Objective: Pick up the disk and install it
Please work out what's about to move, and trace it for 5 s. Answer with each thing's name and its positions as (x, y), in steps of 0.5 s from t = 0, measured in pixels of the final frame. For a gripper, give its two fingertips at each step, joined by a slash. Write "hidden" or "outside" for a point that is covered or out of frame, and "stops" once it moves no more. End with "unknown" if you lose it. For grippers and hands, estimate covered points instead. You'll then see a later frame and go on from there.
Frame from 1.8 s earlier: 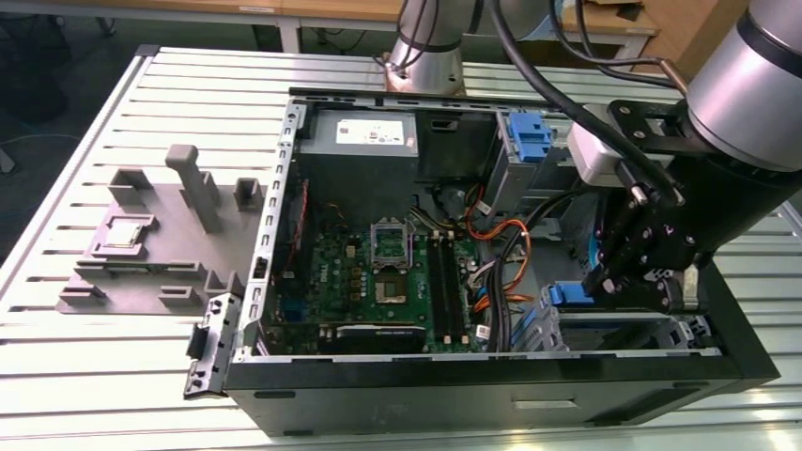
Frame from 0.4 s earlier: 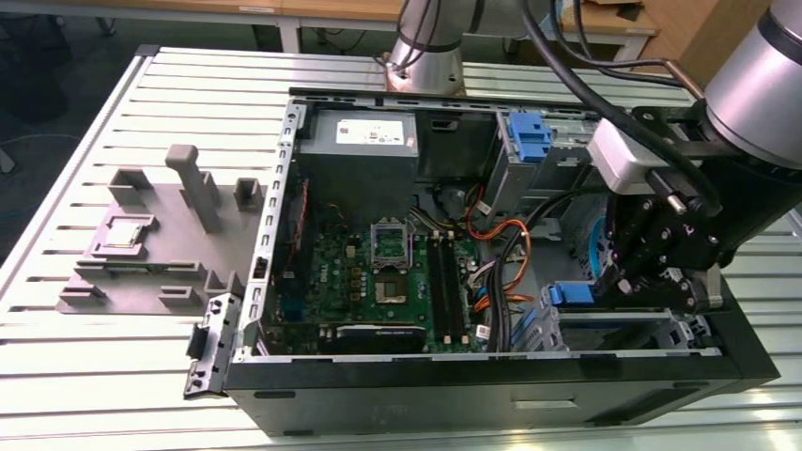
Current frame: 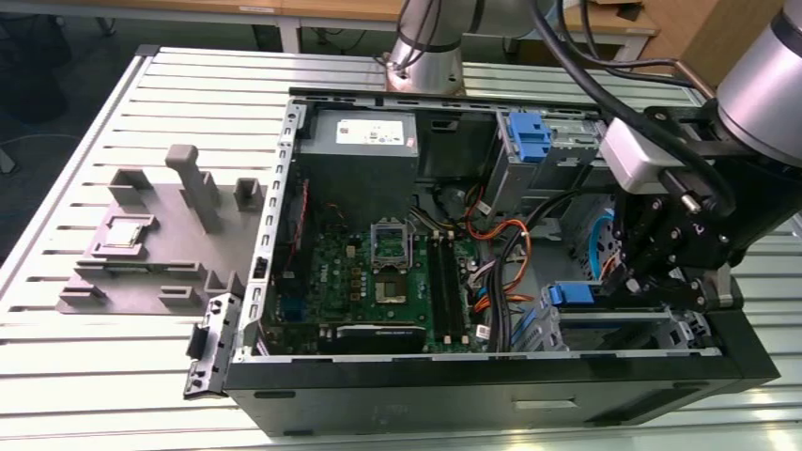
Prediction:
orange power cable with black connector: (606, 272) (609, 268) (611, 266) (613, 264) (613, 264) (613, 264) (613, 264) stops
black two-finger gripper: (601, 286)/(610, 293) (610, 283)/(618, 290) (615, 280)/(623, 288) (618, 277)/(627, 284) (618, 276)/(627, 284) (619, 276)/(628, 283) (620, 274)/(629, 282) (622, 272)/(631, 280) (625, 267)/(634, 274) (628, 262)/(637, 270) (629, 260)/(638, 267)

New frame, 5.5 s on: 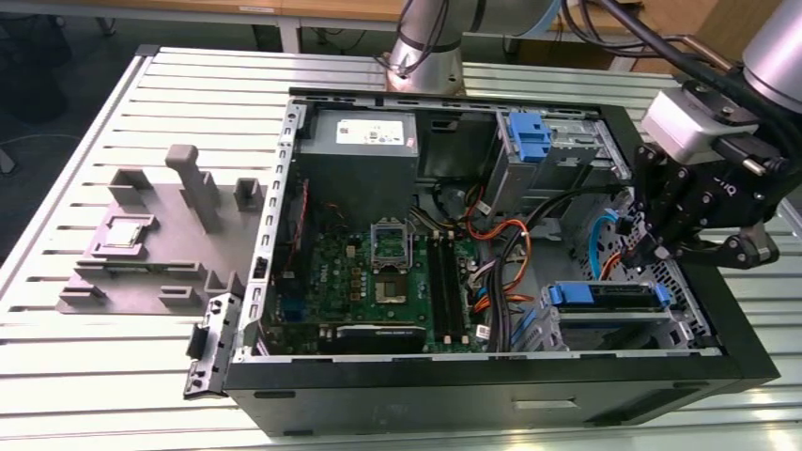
orange power cable with black connector: (615, 258) (616, 258) (618, 257) (619, 257) (620, 256) (620, 256) (622, 255) (625, 255) (629, 254) stops
black two-finger gripper: (629, 258)/(638, 266) (631, 256)/(639, 264) (632, 255)/(641, 262) (634, 253)/(643, 261) (635, 252)/(644, 259) (636, 250)/(645, 257) (639, 248)/(648, 256) (644, 247)/(654, 254) (649, 245)/(659, 252) (657, 242)/(667, 249) (659, 242)/(669, 249)

